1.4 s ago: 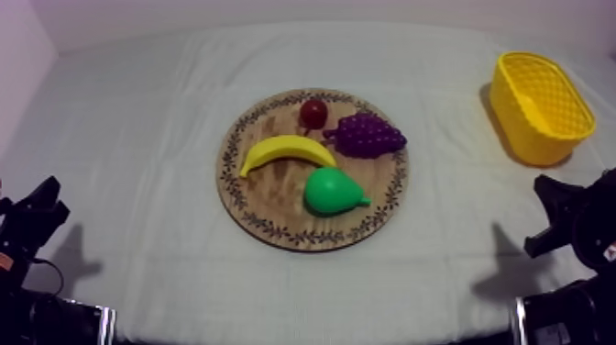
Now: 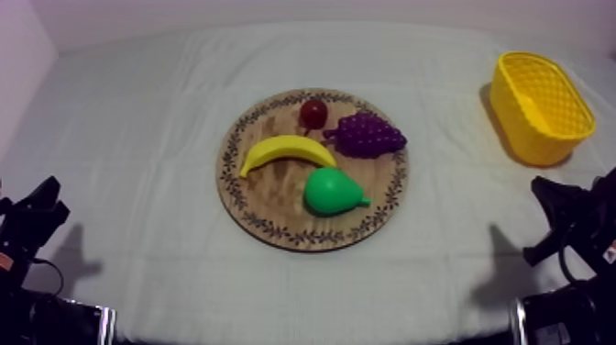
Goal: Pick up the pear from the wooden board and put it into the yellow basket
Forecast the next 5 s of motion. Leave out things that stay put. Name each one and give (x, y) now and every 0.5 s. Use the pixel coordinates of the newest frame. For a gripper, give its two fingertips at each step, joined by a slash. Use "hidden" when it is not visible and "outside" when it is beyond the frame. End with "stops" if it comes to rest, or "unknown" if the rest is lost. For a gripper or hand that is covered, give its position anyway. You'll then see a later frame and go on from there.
green pear: (333, 192) (333, 192) (333, 192) (333, 192) (333, 192) (333, 192) (333, 192) (335, 191) (353, 169) (406, 85) (476, 44)
robot's right gripper: (535, 174)/(535, 174) (547, 133)/(547, 133) (533, 34)/(533, 33) (435, 87)/(436, 85) (384, 148)/(394, 119) (347, 197)/(360, 139) (318, 196)/(333, 147) (325, 199)/(337, 161) (336, 180)/(348, 150) (387, 98)/(404, 75) (462, 48)/(485, 36)

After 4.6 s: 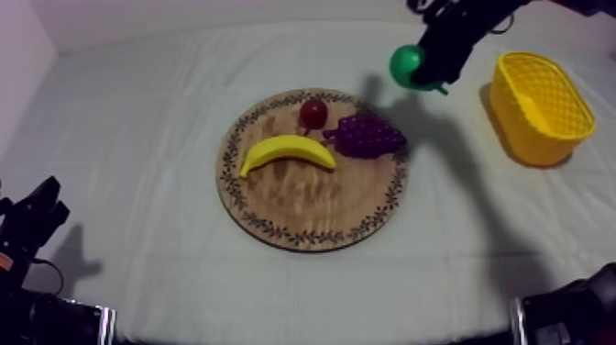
green pear: (417, 68) (491, 38) (518, 37) (526, 59) (521, 98) (524, 111) stops
robot's right gripper: (402, 81)/(421, 60) (473, 43)/(497, 34) (500, 39)/(525, 35) (505, 61)/(530, 57) (506, 75)/(537, 70) (515, 54)/(554, 51) (533, 50)/(553, 49) (545, 112)/(546, 111) (538, 175)/(539, 175) (552, 173)/(553, 173) (564, 167)/(565, 167)

